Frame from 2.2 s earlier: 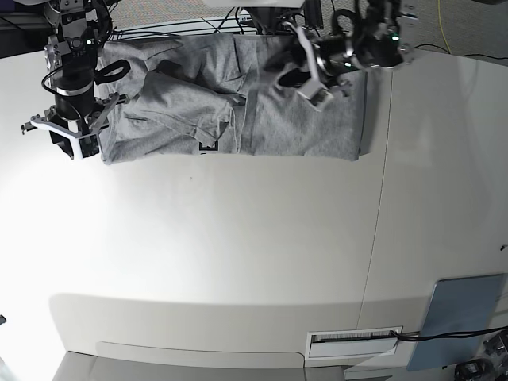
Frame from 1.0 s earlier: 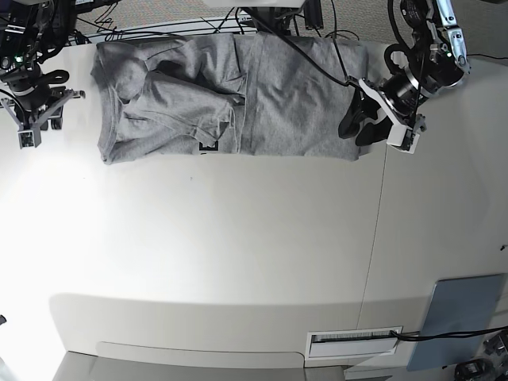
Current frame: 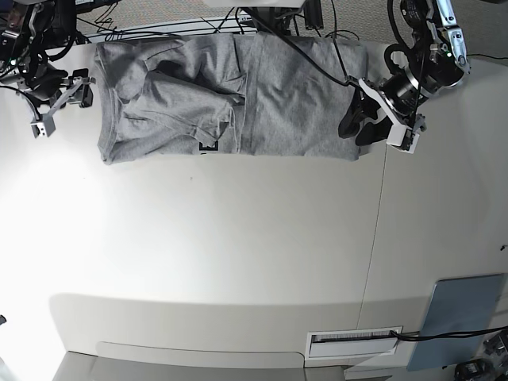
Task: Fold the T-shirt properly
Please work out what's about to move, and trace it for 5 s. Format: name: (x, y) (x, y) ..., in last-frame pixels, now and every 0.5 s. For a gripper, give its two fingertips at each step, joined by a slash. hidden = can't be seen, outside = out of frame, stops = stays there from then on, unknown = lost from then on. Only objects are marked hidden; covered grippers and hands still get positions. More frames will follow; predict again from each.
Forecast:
grey T-shirt with black lettering: (232, 98) (232, 98) (232, 98) (232, 98) (232, 98) (232, 97) (234, 97) (230, 96) (218, 98) (262, 103) (281, 106)
robot's left gripper: (358, 146)/(342, 138) (358, 146)/(342, 138) (359, 144)/(344, 137) (359, 144)/(344, 136) (359, 144)/(344, 136) (359, 144)/(344, 136) (359, 144)/(344, 136) (359, 144)/(344, 136) (359, 144)/(344, 136) (358, 126)/(343, 119) (360, 118)/(345, 112)
robot's right gripper: (94, 96)/(71, 99) (109, 92)/(89, 93) (139, 96)/(119, 100) (157, 97)/(138, 100) (123, 88)/(104, 91) (145, 93)/(127, 94) (167, 89)/(150, 91) (167, 88)/(164, 89) (139, 95)/(136, 95) (236, 112)/(233, 114) (301, 112)/(298, 114)

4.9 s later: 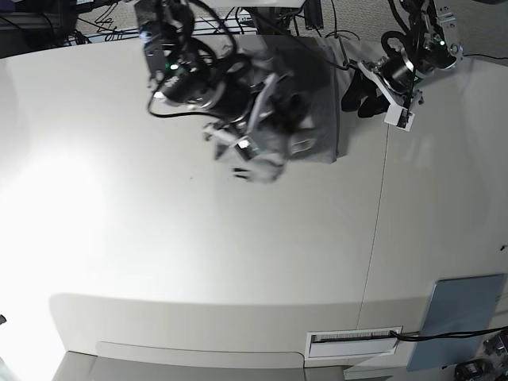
grey T-shirt with black lettering: (279, 106) (289, 107) (298, 107) (304, 109) (304, 109) (305, 109) (307, 108) (308, 107) (309, 107) (310, 107) (308, 121)
robot's left gripper: (360, 118)/(345, 112) (360, 118)/(345, 112) (360, 118)/(345, 112) (407, 134)/(393, 131) (344, 139)/(330, 131) (281, 115)/(269, 102) (289, 99)/(277, 85) (364, 106)/(350, 95) (318, 98)/(306, 85) (325, 70)/(319, 65) (331, 119)/(325, 115)
robot's right gripper: (287, 118)/(284, 121) (327, 107)/(317, 117) (368, 83)/(357, 101) (326, 132)/(311, 148) (209, 169)/(191, 178) (196, 170)/(177, 179) (196, 170)/(177, 179) (196, 171)/(178, 179) (241, 157)/(225, 168) (238, 162)/(238, 162) (230, 142)/(229, 143)

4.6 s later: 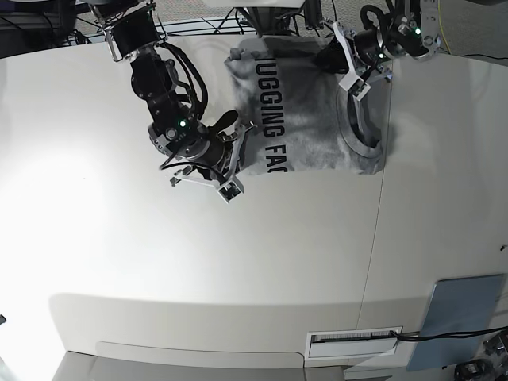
grey T-shirt with black lettering: (310, 107) (307, 124) (305, 141) (303, 154) (302, 156) (298, 160) (291, 157) stops
robot's left gripper: (325, 72)/(319, 68) (334, 130)/(329, 126) (345, 156)/(339, 152) (347, 115)/(340, 112) (359, 148)/(352, 147) (347, 174)/(341, 173) (349, 166)/(344, 163) (402, 97)/(397, 96) (399, 14)/(393, 13) outside outside
robot's right gripper: (235, 162)/(234, 162) (228, 135)/(228, 136) (208, 141)/(207, 142) (209, 182)/(208, 182) (220, 161)/(220, 162) (232, 118)/(231, 118) (198, 105)/(197, 105) (132, 68)/(132, 68) outside outside outside

